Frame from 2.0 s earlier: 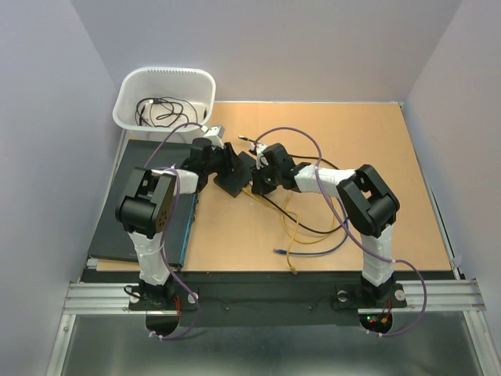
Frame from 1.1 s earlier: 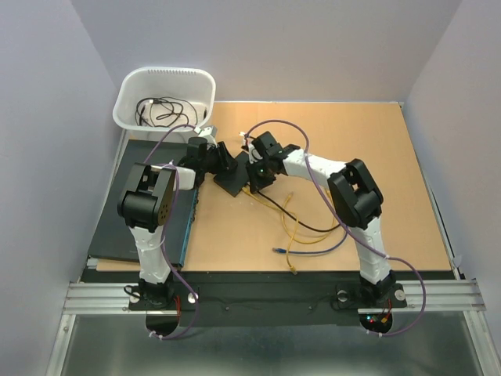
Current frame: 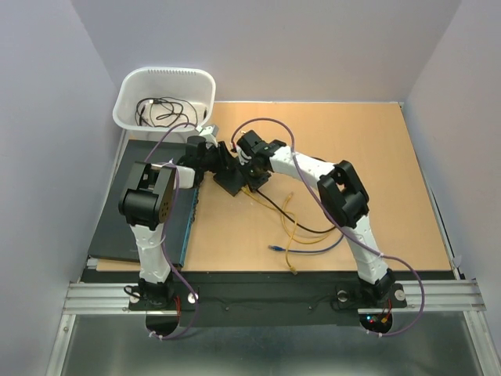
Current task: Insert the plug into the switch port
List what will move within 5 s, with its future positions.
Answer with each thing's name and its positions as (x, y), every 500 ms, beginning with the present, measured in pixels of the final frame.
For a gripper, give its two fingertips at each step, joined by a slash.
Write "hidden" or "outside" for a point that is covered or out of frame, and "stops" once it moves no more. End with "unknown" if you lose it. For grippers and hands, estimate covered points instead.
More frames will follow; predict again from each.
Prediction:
black ethernet cable: (303, 187) (302, 184) (301, 182) (305, 184) (307, 185) (307, 185) (307, 185) (306, 184) (307, 183) (308, 178) (308, 175)
yellow ethernet cable: (283, 224) (279, 222) (279, 221) (283, 224) (284, 225) (284, 225) (284, 224) (283, 223) (283, 221) (284, 215) (285, 208)
blue ethernet cable: (323, 222) (323, 222) (323, 221) (325, 220) (325, 219) (325, 219) (325, 219) (325, 219) (325, 219) (327, 214) (328, 212)
robot's right gripper: (251, 191)/(253, 189) (248, 186)/(250, 185) (241, 182)/(249, 175) (249, 188)/(261, 179) (255, 186)/(265, 179) (257, 188)/(264, 184) (258, 191)/(260, 189) (254, 188)/(256, 186) (253, 187)/(255, 185) (250, 182)/(251, 181) (252, 180)/(253, 178)

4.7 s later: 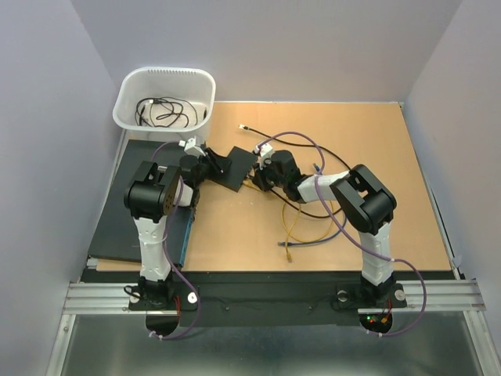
small black network switch: (235, 168) (236, 165) (238, 167) (239, 174) (240, 181) stops
black ethernet cable: (308, 175) (308, 175) (308, 177) (307, 184) (307, 190) stops
yellow ethernet cable: (285, 211) (285, 207) (285, 209) (282, 220) (279, 230) stops
yellow ethernet cable: (308, 219) (308, 219) (309, 219) (309, 219) (310, 219) (310, 219) (312, 213) (315, 205) (307, 197) (301, 194) (300, 194)
robot's left gripper: (227, 163)/(233, 161) (233, 157)/(240, 157) (231, 158)/(238, 157) (236, 168)/(243, 167) (226, 171)/(233, 169) (223, 173)/(231, 171) (221, 172)/(229, 170) (222, 157)/(230, 156) (263, 162)/(269, 165) (268, 175)/(273, 178) (269, 176)/(274, 178)
robot's right gripper: (250, 182)/(252, 181) (251, 180)/(253, 178) (251, 179)/(253, 177) (247, 194)/(260, 183) (259, 183)/(281, 174) (282, 202)/(301, 199) (285, 199)/(285, 199) (287, 190)/(287, 190) (279, 193)/(279, 192) (276, 193)/(277, 193) (279, 190)/(279, 190)

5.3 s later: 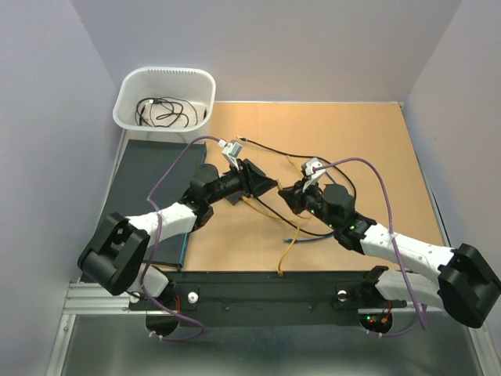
yellow ethernet cable: (300, 194) (299, 194) (298, 195) (288, 195) (284, 190) (282, 188) (282, 188) (281, 187) (278, 185) (275, 182) (275, 182)
robot's left gripper: (272, 179)/(277, 182) (274, 180)/(280, 182) (276, 178)/(281, 180) (273, 178)/(274, 179) (263, 171)/(265, 170) (259, 175)/(262, 174) (259, 174)/(261, 173) (258, 174)/(261, 173) (247, 172)/(264, 169) (251, 167)/(259, 168) (255, 169)/(261, 170)
robot's right gripper: (280, 189)/(280, 189) (279, 192)/(279, 192) (274, 191)/(274, 191) (267, 190)/(267, 190) (262, 181)/(279, 173) (258, 184)/(274, 177) (258, 187)/(268, 182) (259, 184)/(260, 183) (260, 187)/(260, 187) (261, 184)/(261, 184) (257, 187)/(257, 187)

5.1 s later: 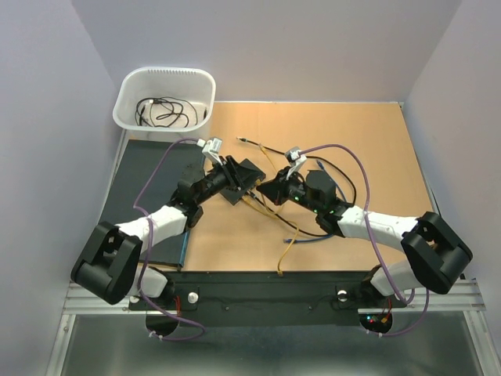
yellow ethernet cable: (275, 182) (274, 182) (273, 183) (272, 183) (273, 182) (288, 177) (303, 185) (295, 188) (292, 188) stops
robot's left gripper: (255, 171)/(262, 172) (258, 175)/(258, 175) (255, 174)/(256, 174) (257, 176)/(258, 175) (258, 175)/(258, 175) (249, 175)/(258, 174) (233, 161)/(243, 159) (233, 166)/(243, 164) (232, 165)/(241, 163) stops
robot's right gripper: (257, 187)/(257, 187) (255, 186)/(255, 186) (253, 180)/(259, 176) (254, 182)/(260, 180) (257, 181)/(258, 180) (279, 172)/(280, 172) (276, 191)/(277, 190) (263, 196)/(264, 196) (260, 190)/(261, 189) (256, 191)/(257, 190) (254, 190)/(255, 189)

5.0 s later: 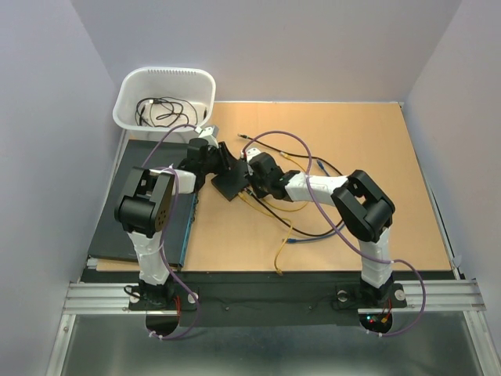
small black network switch: (236, 178) (236, 178) (237, 179) (238, 179) (240, 180) (238, 177) (237, 175) (237, 175) (231, 173) (227, 171) (227, 171)
black ethernet cable: (302, 190) (302, 190) (303, 190) (304, 190) (305, 190) (306, 185) (305, 179) (305, 181) (304, 180) stops
yellow ethernet cable: (290, 187) (291, 186) (292, 186) (294, 186) (296, 185) (296, 178) (291, 168) (291, 170) stops
robot's left gripper: (232, 163)/(239, 162) (237, 161)/(242, 161) (237, 162)/(243, 162) (238, 164)/(244, 163) (240, 167)/(246, 167) (238, 165)/(244, 165) (255, 176)/(260, 177) (253, 178)/(259, 178) (237, 175)/(247, 174) (224, 157)/(236, 155) (216, 151)/(228, 149)
robot's right gripper: (254, 190)/(255, 189) (255, 188)/(256, 188) (258, 188)/(259, 187) (259, 188)/(260, 187) (261, 188)/(262, 187) (260, 184)/(261, 183) (257, 178)/(258, 177) (258, 179)/(259, 178) (252, 184)/(253, 183) (255, 185)/(256, 184) (260, 179)/(261, 178)

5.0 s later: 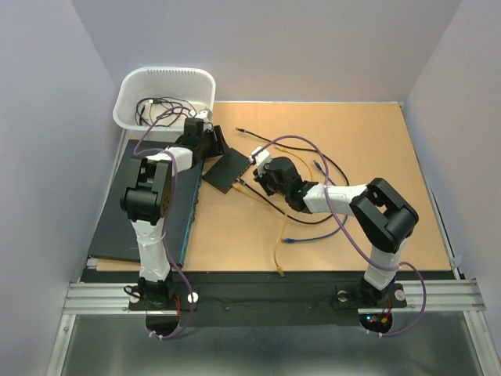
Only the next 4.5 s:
small black network switch: (227, 171) (233, 175) (238, 183) (238, 183) (237, 183) (240, 185) (241, 184) (244, 164) (248, 161) (273, 186)
black ethernet cable: (301, 179) (302, 181) (305, 186) (305, 186) (305, 186) (306, 186) (308, 186) (309, 176) (318, 154) (335, 174)
yellow ethernet cable: (271, 223) (273, 226) (283, 230) (283, 230) (283, 230) (288, 231) (289, 231) (288, 219) (305, 193) (327, 220)
yellow ethernet cable: (294, 172) (297, 171) (300, 179) (300, 181) (296, 182) (298, 181) (301, 180) (299, 166) (305, 154) (323, 177)
blue ethernet cable: (329, 209) (329, 209) (329, 209) (329, 209) (329, 209) (330, 209) (330, 210) (331, 210) (340, 187) (352, 198)
robot's left gripper: (216, 151)/(228, 149) (229, 163)/(240, 162) (234, 170)/(245, 169) (235, 171)/(245, 169) (233, 171)/(243, 170) (237, 172)/(247, 171) (241, 171)/(250, 172) (244, 153)/(253, 153) (245, 152)/(254, 151) (266, 174)/(277, 173)
robot's right gripper: (260, 179)/(261, 178) (266, 176)/(267, 175) (263, 190)/(264, 189) (261, 192)/(263, 190) (261, 187)/(262, 186) (263, 188)/(264, 187) (262, 188)/(263, 187) (265, 168)/(266, 167) (265, 161)/(277, 153) (274, 162)/(298, 152)

